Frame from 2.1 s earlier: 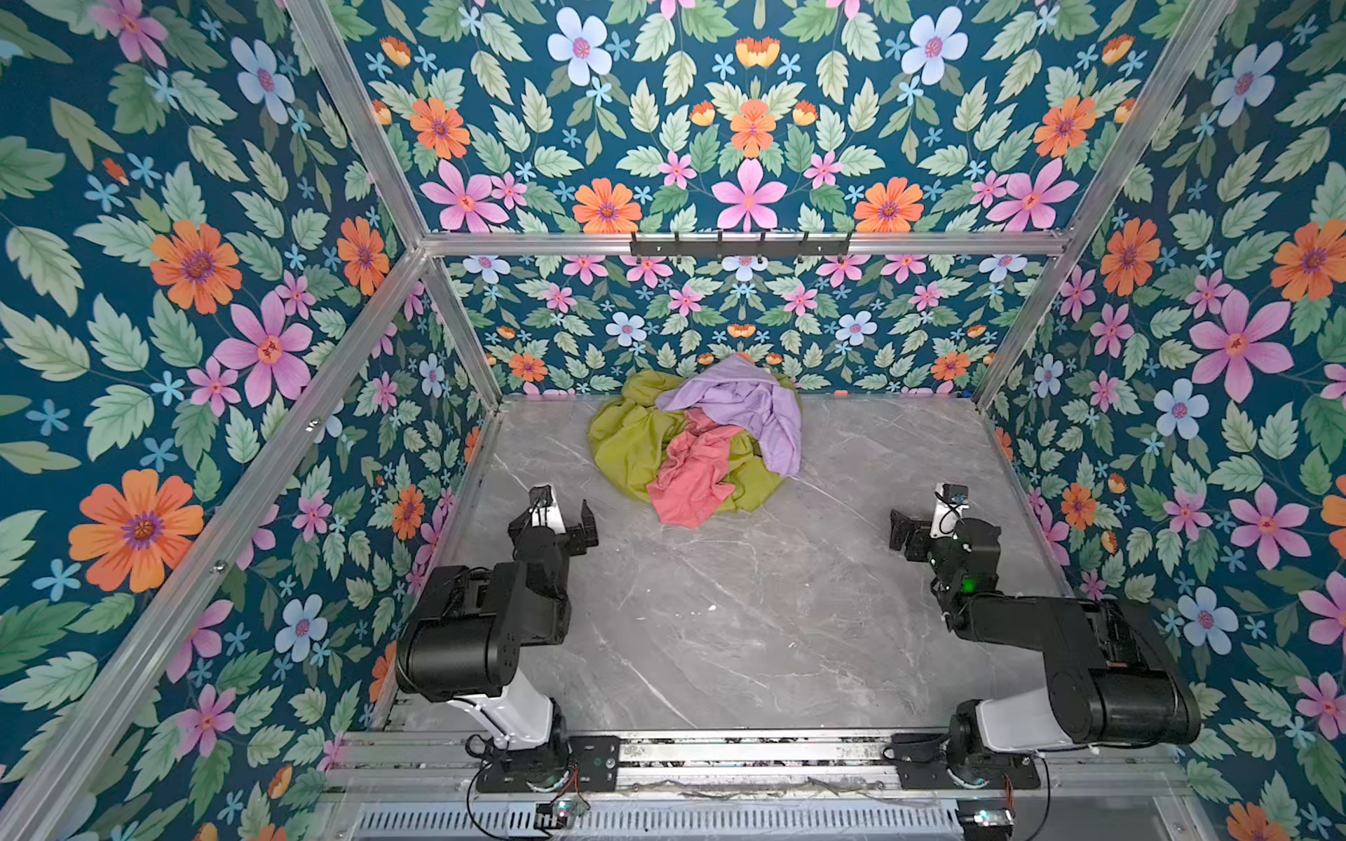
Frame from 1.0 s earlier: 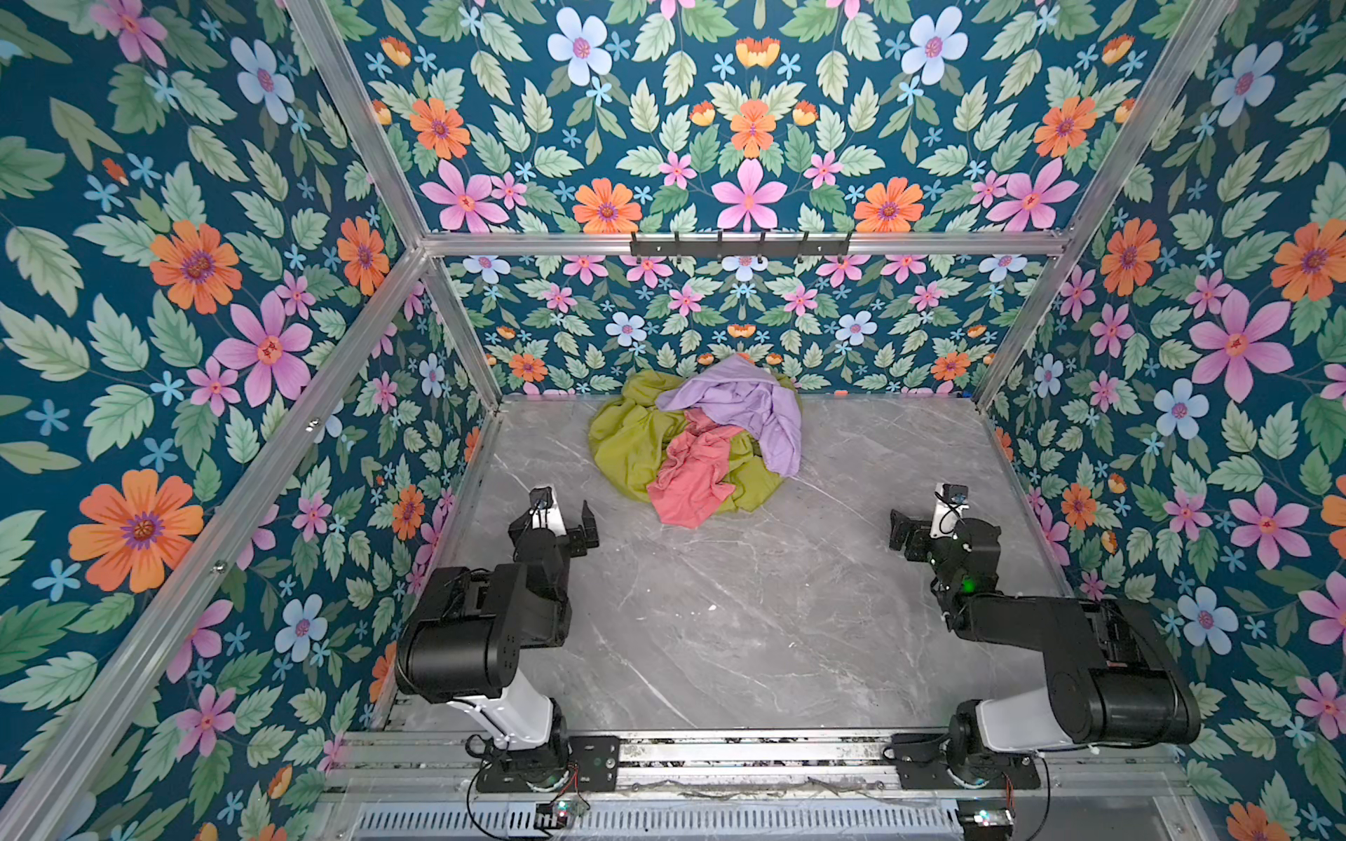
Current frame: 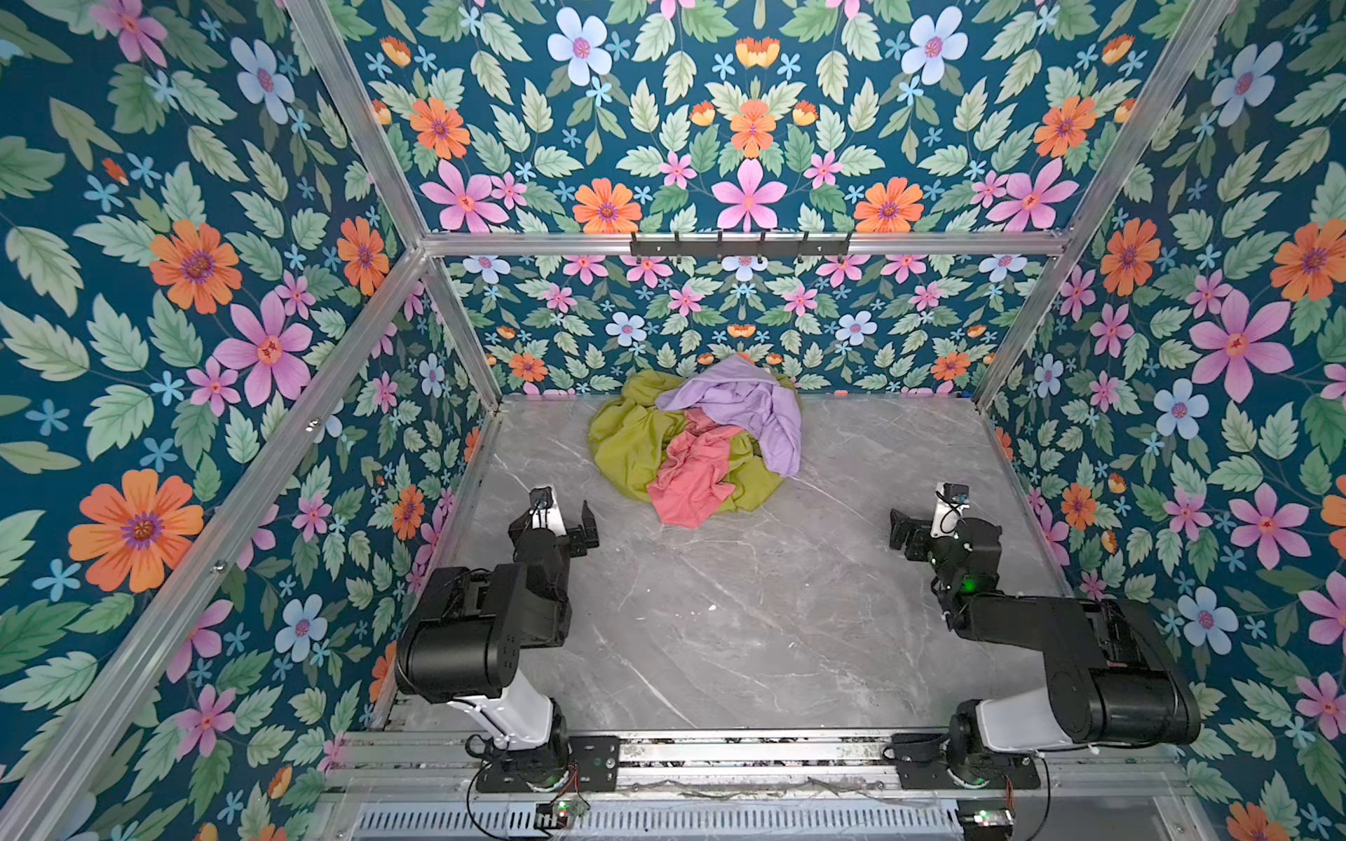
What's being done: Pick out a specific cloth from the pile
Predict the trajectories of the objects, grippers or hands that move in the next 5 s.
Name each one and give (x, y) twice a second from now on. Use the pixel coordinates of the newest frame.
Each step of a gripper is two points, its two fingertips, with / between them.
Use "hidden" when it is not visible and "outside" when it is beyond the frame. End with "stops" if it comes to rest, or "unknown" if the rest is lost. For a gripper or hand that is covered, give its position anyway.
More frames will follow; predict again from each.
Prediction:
robot's left gripper: (531, 511)/(582, 505) (522, 509)/(575, 500) (502, 496)/(556, 480) (515, 487)/(564, 466) (560, 482)/(606, 464) (615, 471)/(656, 464) (646, 463)/(680, 456) (663, 463)/(688, 456) (678, 460)/(688, 457) (676, 459)/(682, 457) (676, 447)/(677, 447)
robot's right gripper: (893, 513)/(942, 517) (890, 508)/(942, 511) (891, 503)/(944, 505) (869, 496)/(922, 495) (834, 493)/(885, 487) (792, 494)/(836, 489) (769, 487)/(808, 481) (735, 494)/(770, 474) (725, 485)/(759, 463) stops

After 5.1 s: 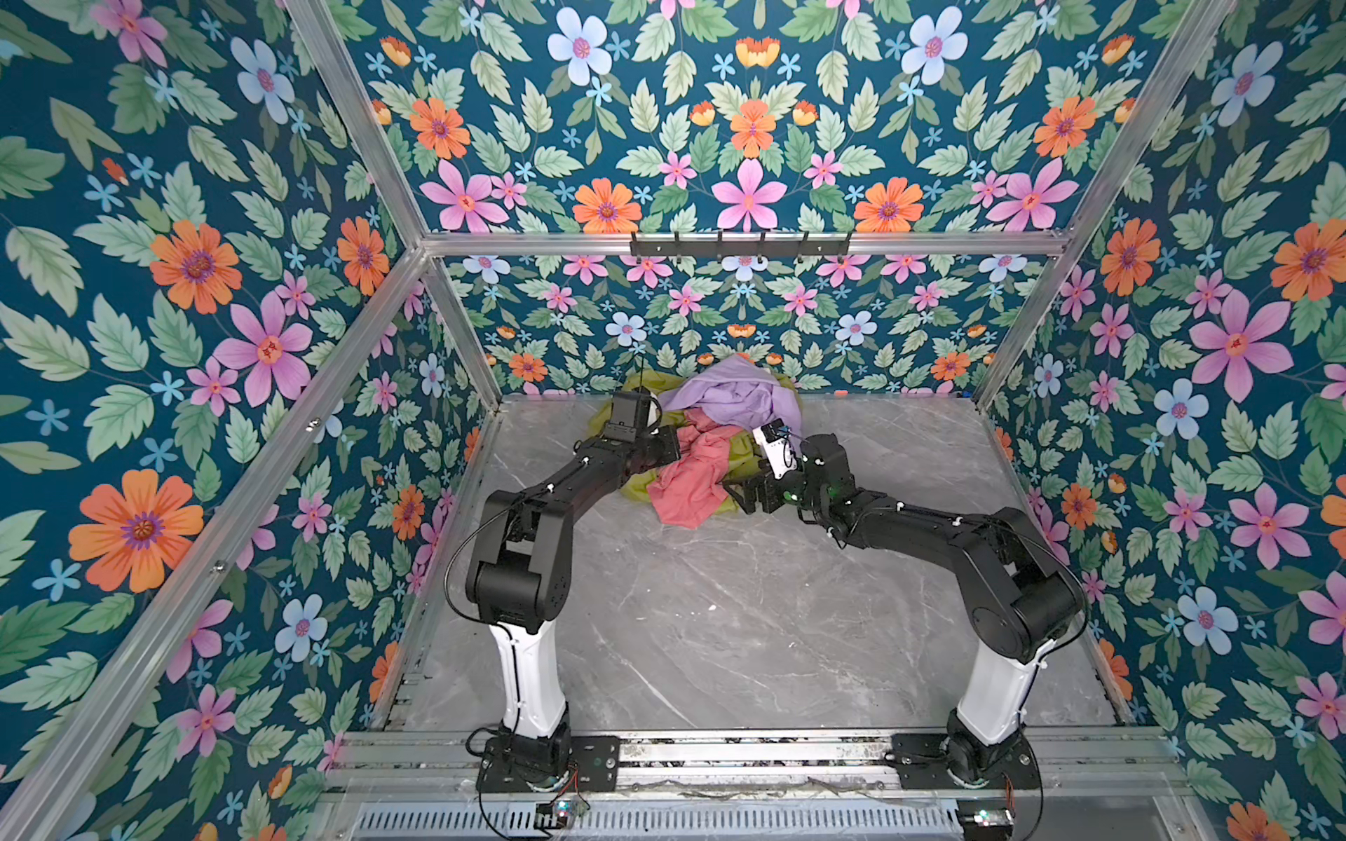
pink cloth: (694, 471) (695, 468) (699, 461) (703, 452) (699, 450) (687, 457) (689, 444) (694, 418) (688, 407) stops
olive green cloth: (667, 448) (668, 450) (670, 454) (671, 458) (670, 465) (670, 473) stops
robot's left gripper: (676, 446)/(676, 446) (674, 435)/(675, 435) (680, 416)/(681, 416) (683, 395)/(684, 395) (679, 387)/(680, 387) (681, 378)/(682, 378) (676, 368)/(677, 369) (664, 339)/(666, 339) (659, 317)/(660, 317) (647, 308)/(648, 308) (651, 294)/(652, 295)

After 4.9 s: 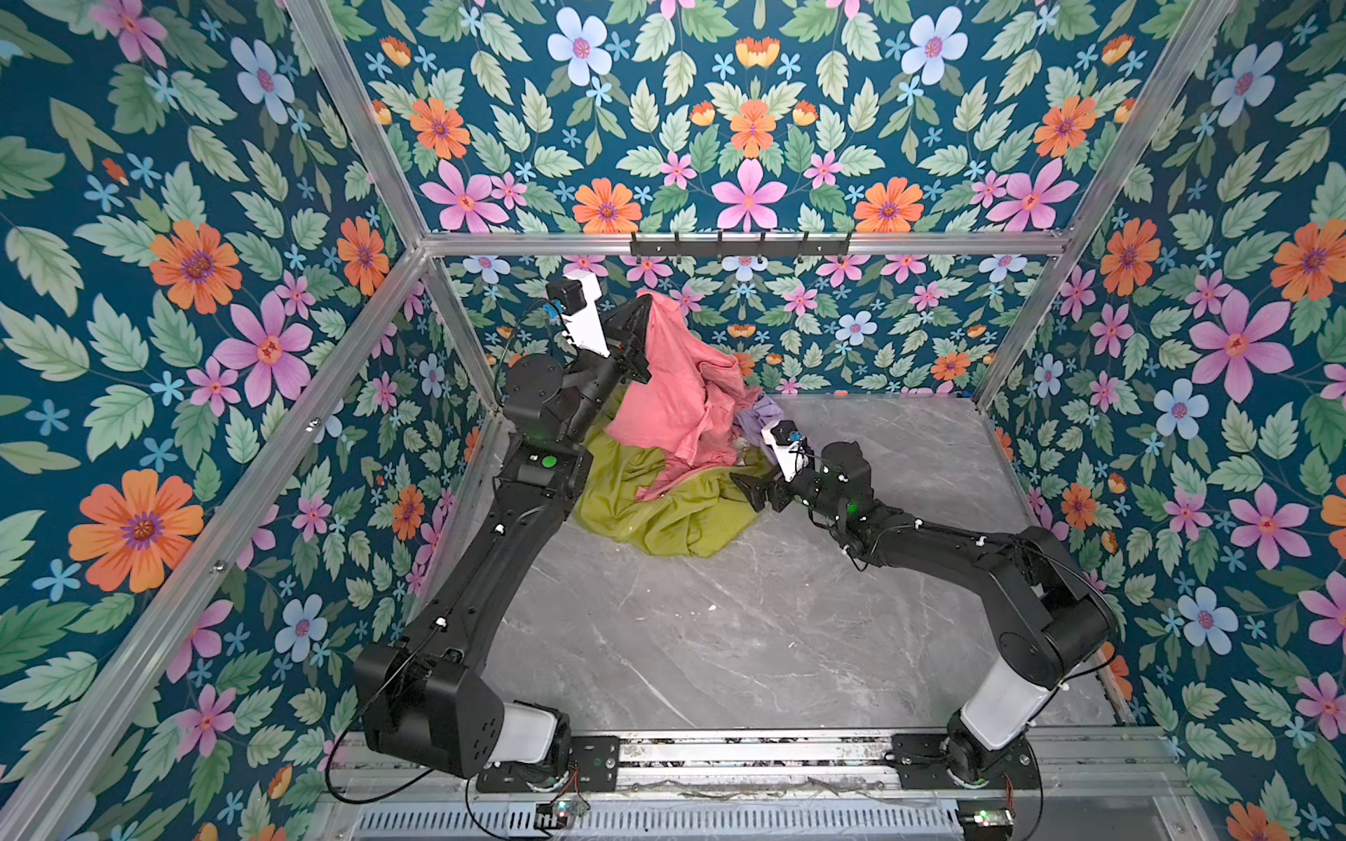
pink cloth: (679, 397) (686, 408) (694, 427) (696, 429) (694, 429) (692, 429) (690, 425) (694, 416) (706, 399) (719, 381) (738, 387)
lavender cloth: (749, 423) (753, 429) (768, 446) stops
robot's left gripper: (646, 295)/(647, 295) (668, 314)/(669, 315) (687, 342)/(688, 343) (687, 344)/(688, 345) (686, 343)/(687, 344) (677, 343)/(678, 344) (666, 342)/(668, 343) (652, 336)/(653, 337) (644, 329)/(645, 330) (643, 326)/(644, 327) (645, 343)/(646, 344)
robot's right gripper: (732, 475)/(767, 444) (737, 472)/(767, 429) (739, 457)/(765, 411) (729, 444)/(746, 411) (728, 429)/(732, 421) (729, 414)/(730, 411) (722, 387)/(724, 384) (725, 355)/(726, 352) (732, 315)/(734, 312) (735, 290)/(738, 286) (755, 284)/(758, 281)

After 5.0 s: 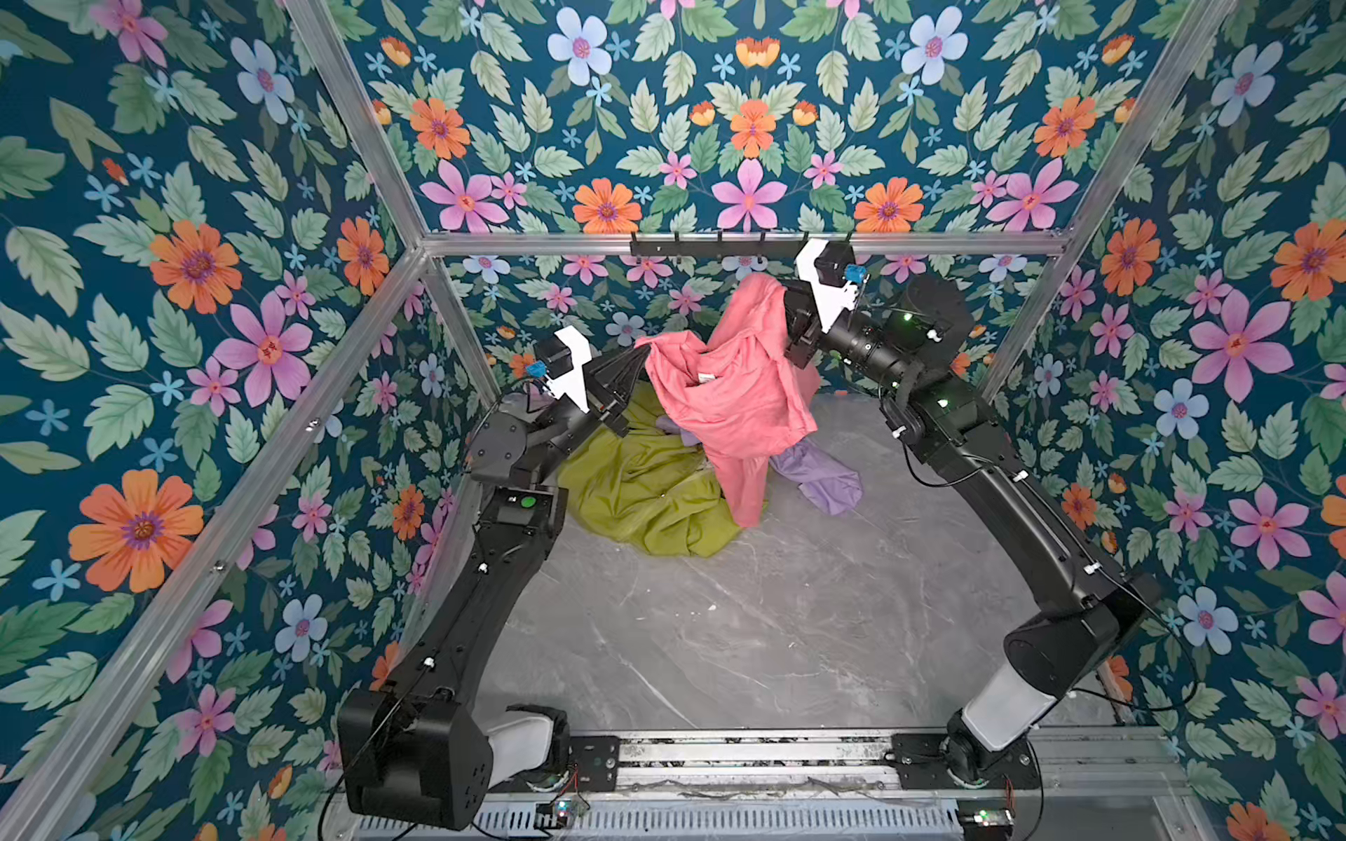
pink cloth: (738, 387) (749, 400) (757, 408) (767, 446) (773, 463) (768, 464) (765, 460) (772, 459) (780, 459) (784, 482) (785, 563)
robot's left gripper: (645, 343)/(646, 344) (648, 389)/(649, 390) (654, 432)/(655, 433) (665, 475)/(666, 475) (653, 484)/(672, 498) (644, 480)/(669, 499) (635, 473)/(668, 498) (626, 469)/(668, 501) (616, 486)/(660, 517) stops
robot's right gripper: (755, 284)/(758, 281) (775, 287)/(778, 283) (791, 299)/(793, 295) (797, 344)/(799, 340) (801, 361)/(804, 357) (802, 364)/(805, 360) (794, 358)/(797, 355) (793, 358)/(795, 355) (793, 364)/(795, 360) (801, 384)/(804, 380) (787, 473)/(789, 468)

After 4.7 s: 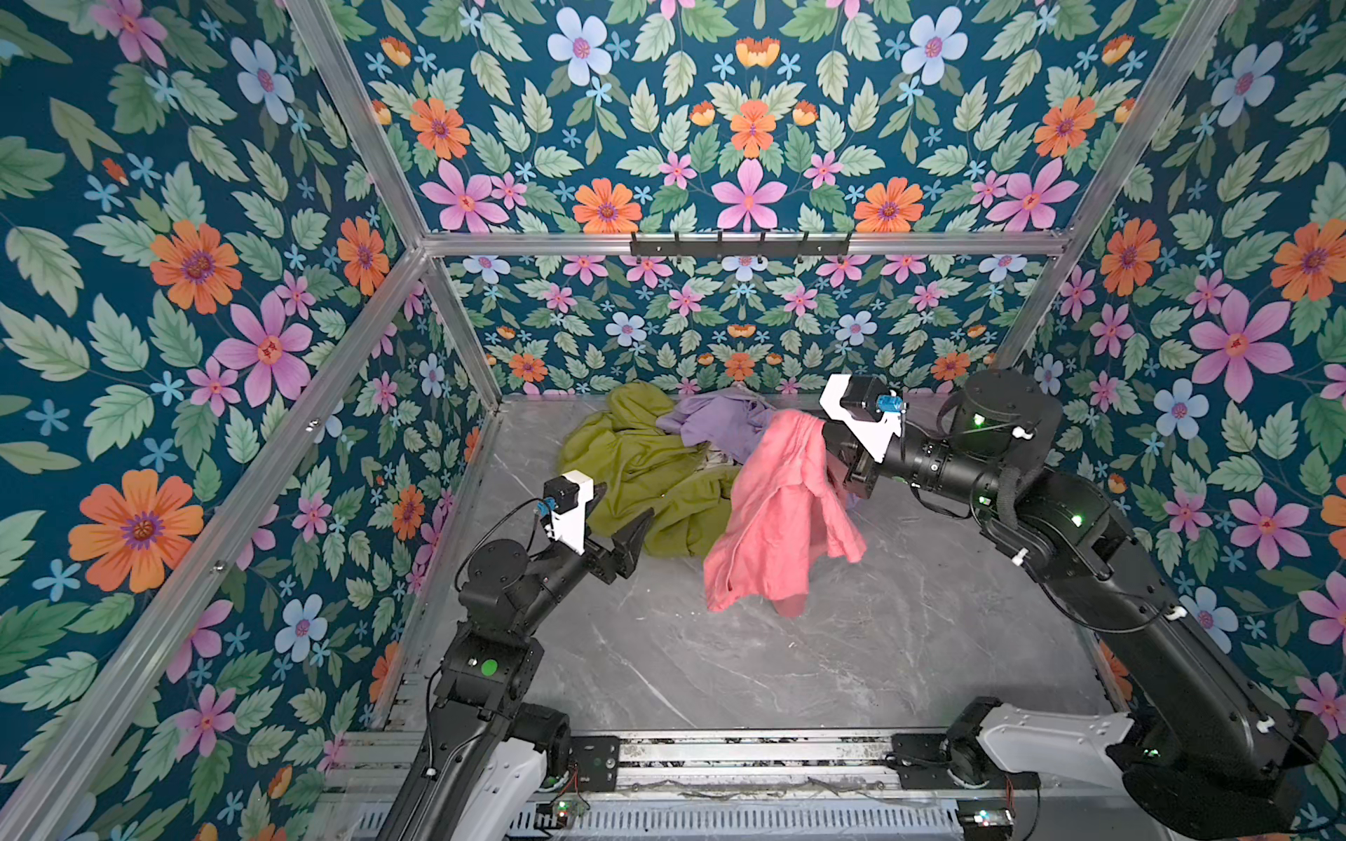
pink cloth: (782, 515) (787, 595) (797, 618) (797, 638) (792, 648) (791, 654) (791, 650) (792, 642) stops
robot's left gripper: (611, 486)/(654, 511) (614, 486)/(656, 509) (617, 484)/(658, 507) (621, 482)/(662, 504) (622, 480)/(662, 502) (622, 484)/(662, 506) (622, 487)/(662, 509) (586, 488)/(639, 498) (501, 552)/(555, 536) (528, 522)/(579, 512) (520, 513)/(572, 502)
robot's right gripper: (792, 419)/(794, 415) (787, 500)/(788, 495) (794, 538)/(795, 534) (797, 572)/(798, 569) (779, 608)/(781, 605) (760, 631)/(762, 629) (742, 634)/(754, 623) (770, 599)/(806, 560) (870, 530)/(922, 521) (898, 516)/(950, 522) (894, 513)/(945, 517)

